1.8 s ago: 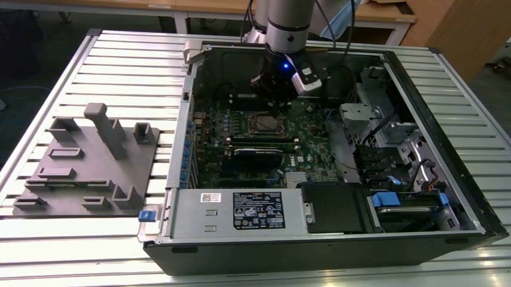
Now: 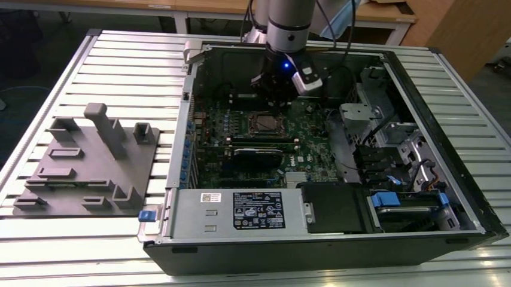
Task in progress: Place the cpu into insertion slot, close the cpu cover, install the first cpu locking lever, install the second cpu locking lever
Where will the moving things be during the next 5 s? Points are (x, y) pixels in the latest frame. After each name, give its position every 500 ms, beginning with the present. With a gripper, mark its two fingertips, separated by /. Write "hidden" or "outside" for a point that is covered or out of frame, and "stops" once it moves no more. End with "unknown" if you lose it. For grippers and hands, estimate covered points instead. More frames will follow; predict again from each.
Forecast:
gripper: (275, 118)/(274, 118) (275, 117)/(274, 117) (275, 118)/(274, 118) (275, 118)/(274, 118) (274, 118)/(274, 118) (271, 118)/(271, 118) (268, 119)/(267, 119) (264, 119)/(264, 119) (260, 119)/(260, 119) (258, 118)/(258, 118) (256, 116)/(256, 116)

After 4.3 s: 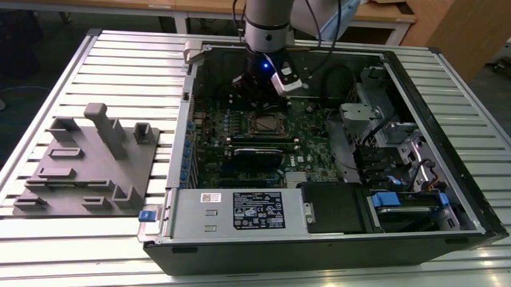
gripper: (259, 119)/(258, 119) (257, 117)/(257, 117) (254, 115)/(254, 115) (253, 111)/(253, 111) (253, 110)/(253, 110) (252, 112)/(252, 112) (250, 113)/(250, 113) stops

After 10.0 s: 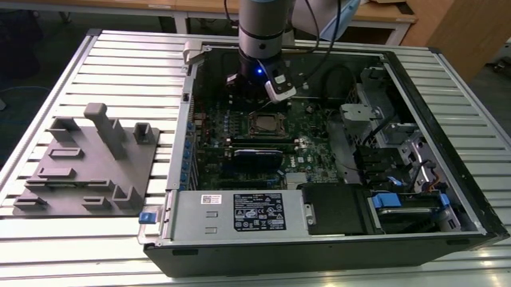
gripper: (254, 114)/(254, 114) (256, 114)/(256, 114) (257, 114)/(257, 114) (259, 114)/(259, 114) (262, 113)/(261, 113) (264, 113)/(264, 113) (266, 113)/(265, 113) (267, 113)/(267, 113) stops

